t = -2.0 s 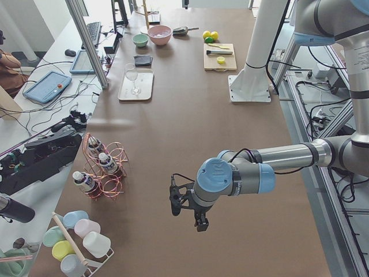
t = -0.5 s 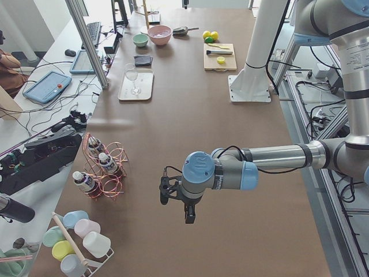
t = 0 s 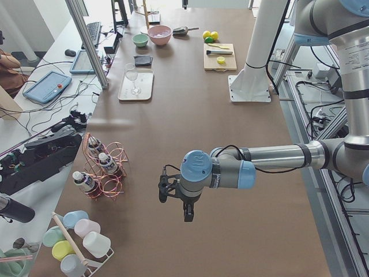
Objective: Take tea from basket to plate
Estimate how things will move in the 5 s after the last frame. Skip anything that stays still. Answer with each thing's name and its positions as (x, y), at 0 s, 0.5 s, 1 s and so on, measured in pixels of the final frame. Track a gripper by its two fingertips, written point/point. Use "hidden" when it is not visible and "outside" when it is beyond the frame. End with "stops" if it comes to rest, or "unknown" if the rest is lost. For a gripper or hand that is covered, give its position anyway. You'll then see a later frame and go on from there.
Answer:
robot's left gripper: (186, 216)/(186, 193) (186, 215)/(186, 193) (186, 214)/(186, 192) (181, 213)/(181, 190) (161, 195)/(149, 177) (140, 172)/(124, 159) (122, 158)/(104, 147) (107, 153)/(86, 144) (94, 148)/(73, 141) (92, 147)/(70, 140) (95, 147)/(76, 142)
robot's right gripper: (186, 10)/(187, 5) (184, 12)/(185, 8) (181, 15)/(181, 10) (180, 15)/(180, 10) (179, 17)/(177, 12) (177, 25)/(173, 20) (176, 32)/(171, 28) (173, 35)/(165, 32) (171, 35)/(162, 31) (170, 34)/(161, 31) (174, 39)/(164, 36)

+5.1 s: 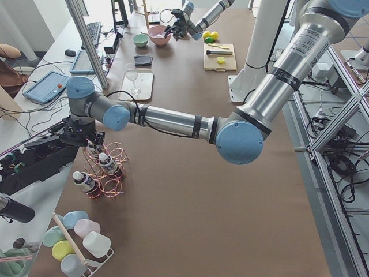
copper wire basket: (105, 169) (110, 164) (114, 158) (125, 147) (153, 122) (173, 104) (181, 94) (190, 83) (192, 79) (191, 78) (190, 77)
tea bottle with white cap: (99, 150) (103, 145) (108, 140) (119, 130) (145, 106) (163, 89) (173, 80) (182, 72) (184, 68) (182, 67) (181, 66)
tea bottle with white cap: (110, 166) (115, 160) (119, 155) (131, 145) (159, 120) (179, 101) (188, 91) (197, 81) (198, 77) (197, 75) (195, 74)
tea bottle with white cap: (87, 184) (90, 177) (94, 170) (106, 158) (138, 133) (161, 114) (171, 104) (182, 93) (184, 89) (183, 86) (182, 85)
robot's left gripper: (96, 148)/(77, 143) (89, 149)/(84, 147) (88, 141)/(83, 140) (113, 124)/(108, 123) (146, 99)/(141, 98) (170, 74)/(166, 73) (185, 62)/(181, 62) (189, 57)/(185, 57) (190, 54)/(186, 54) stops
robot's right gripper: (176, 40)/(165, 38) (177, 40)/(167, 37) (178, 40)/(167, 38) (179, 43)/(168, 40) (180, 44)/(169, 42) (180, 44)/(169, 42) (181, 45)/(170, 43) (181, 46)/(171, 44) (182, 46)/(171, 45) (184, 45)/(172, 42) (187, 50)/(175, 48)

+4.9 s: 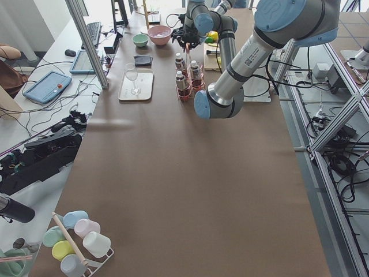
tea bottle with white cap: (181, 66) (181, 66) (181, 66) (181, 66) (181, 65) (181, 64) (181, 63) (177, 55) (173, 45) (161, 43) (144, 45)
robot's right gripper: (187, 49)/(175, 47) (185, 53)/(173, 51) (183, 53)/(170, 52) (186, 53)/(173, 54) (186, 55)/(175, 56) (184, 57)/(176, 57) (181, 57)/(177, 57) (178, 51)/(173, 51) (175, 36)/(170, 36) (163, 23)/(158, 23) (139, 31)/(136, 29)

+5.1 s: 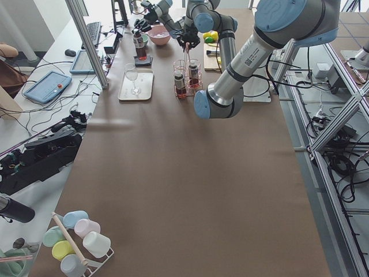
copper wire basket: (187, 75) (187, 75) (187, 75) (187, 75) (187, 75) (187, 75) (187, 75) (187, 75) (186, 73) (180, 75) (169, 88)
tea bottle with white cap: (140, 46) (135, 54) (135, 59) (136, 62) (138, 65) stops
tea bottle with white cap: (194, 73) (194, 73) (194, 73) (194, 73) (194, 73) (194, 73) (194, 73) (194, 73) (193, 72) (186, 75) (175, 87)
tea bottle with white cap: (180, 84) (180, 84) (180, 84) (180, 84) (180, 84) (180, 84) (180, 84) (180, 84) (179, 83) (171, 86) (158, 99)
robot's left gripper: (188, 53)/(184, 53) (187, 53)/(184, 53) (187, 54)/(184, 53) (188, 54)/(184, 54) (188, 54)/(184, 54) (188, 54)/(184, 54) (187, 54)/(184, 54) (187, 54)/(184, 53) (185, 52)/(181, 51) (177, 48)/(173, 47) (167, 64)/(163, 63)
robot's right gripper: (136, 35)/(133, 33) (131, 45)/(128, 42) (131, 50)/(129, 47) (133, 53)/(131, 51) (135, 55)/(133, 53) (137, 56)/(135, 54) (139, 56)/(134, 51) (139, 52)/(132, 46) (143, 49)/(135, 44) (144, 49)/(135, 44) (152, 46)/(144, 42)

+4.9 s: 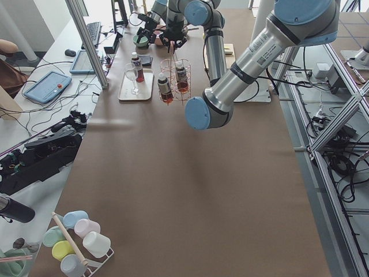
copper wire basket: (175, 77) (152, 117) (134, 144) (119, 164) (106, 178) (105, 175) stops
tea bottle with white cap: (181, 77) (158, 116) (140, 142) (126, 162) (113, 176) (112, 174) (114, 174) stops
tea bottle with white cap: (165, 88) (137, 129) (116, 157) (100, 179) (86, 194) (86, 191) (89, 191) (90, 189) stops
robot's left gripper: (171, 58)/(167, 57) (149, 89)/(145, 89) (112, 136)/(107, 135) (92, 167)/(87, 166) (87, 162)/(82, 161) (88, 159)/(83, 158) (90, 161)/(85, 160) (91, 159)/(86, 158) (96, 158)/(80, 154) (107, 152)/(86, 146) (134, 154)/(118, 143)
robot's right gripper: (149, 48)/(141, 43) (162, 39)/(156, 35) (177, 27)/(173, 24) (189, 19)/(188, 16) (191, 16)/(192, 12) (186, 16)/(188, 11) (182, 15)/(185, 9) stops

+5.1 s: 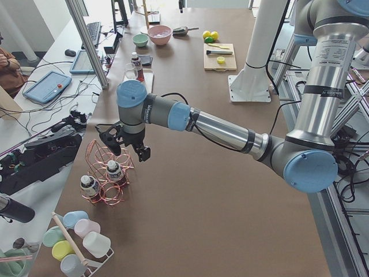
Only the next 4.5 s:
robot's left gripper: (141, 160)/(128, 146) (157, 182)/(150, 163) (168, 192)/(163, 172) (175, 199)/(169, 179) (175, 203)/(170, 182) (177, 207)/(173, 185) stops

